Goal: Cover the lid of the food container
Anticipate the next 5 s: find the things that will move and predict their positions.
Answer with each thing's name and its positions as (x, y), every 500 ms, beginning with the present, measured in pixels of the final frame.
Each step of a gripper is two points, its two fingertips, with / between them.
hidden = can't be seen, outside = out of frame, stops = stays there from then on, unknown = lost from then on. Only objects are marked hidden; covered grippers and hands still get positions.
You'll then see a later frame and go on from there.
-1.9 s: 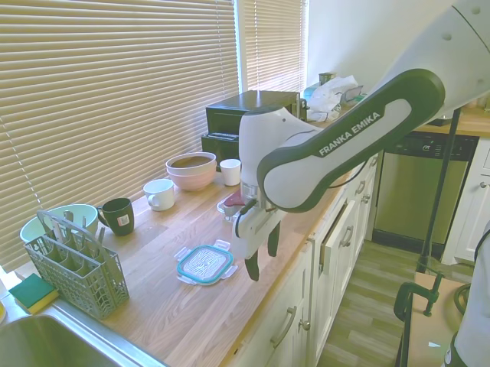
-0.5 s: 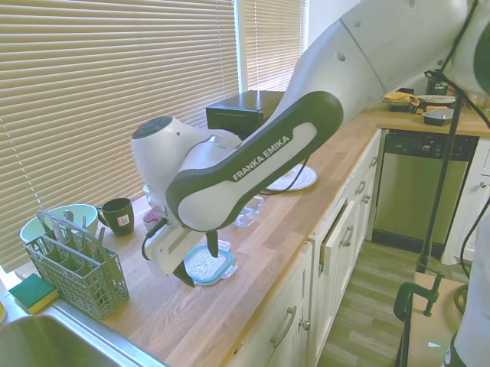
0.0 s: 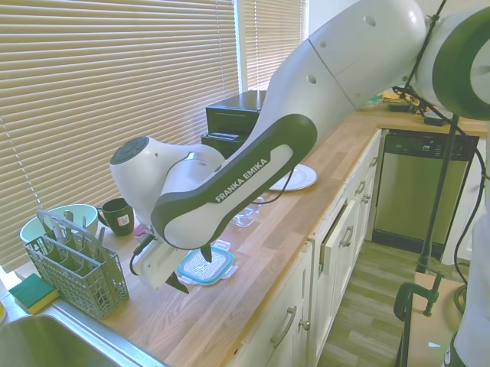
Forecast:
clear lid with teal rim: (205, 264) (205, 264) (205, 264) (205, 264) (207, 262) (210, 259) (212, 256) (210, 255) (209, 252) (211, 244) (211, 234)
robot gripper: (188, 293)/(210, 262) (183, 295)/(204, 264) (184, 292)/(204, 259) (187, 288)/(206, 256) (192, 283)/(206, 258) (195, 280)/(204, 264) (198, 275)/(202, 269) (193, 269)/(196, 263) (191, 258)/(194, 253) (195, 240)/(199, 235) (203, 222)/(208, 218)

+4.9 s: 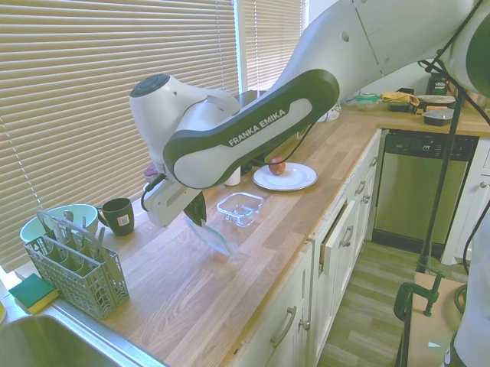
clear lid with teal rim: (209, 236) (216, 226) (223, 216) (229, 207) (227, 200) (228, 196) (230, 195) (233, 194) (236, 196) (239, 199) (243, 201)
robot gripper: (201, 226)/(205, 222) (211, 213)/(215, 210) (221, 201)/(225, 197) (228, 190)/(232, 187) (229, 182)/(232, 179) (230, 178)/(234, 175) (236, 176)/(241, 173) (243, 177)/(247, 174) (248, 181)/(252, 177) (254, 185)/(257, 182) (259, 191)/(263, 188)

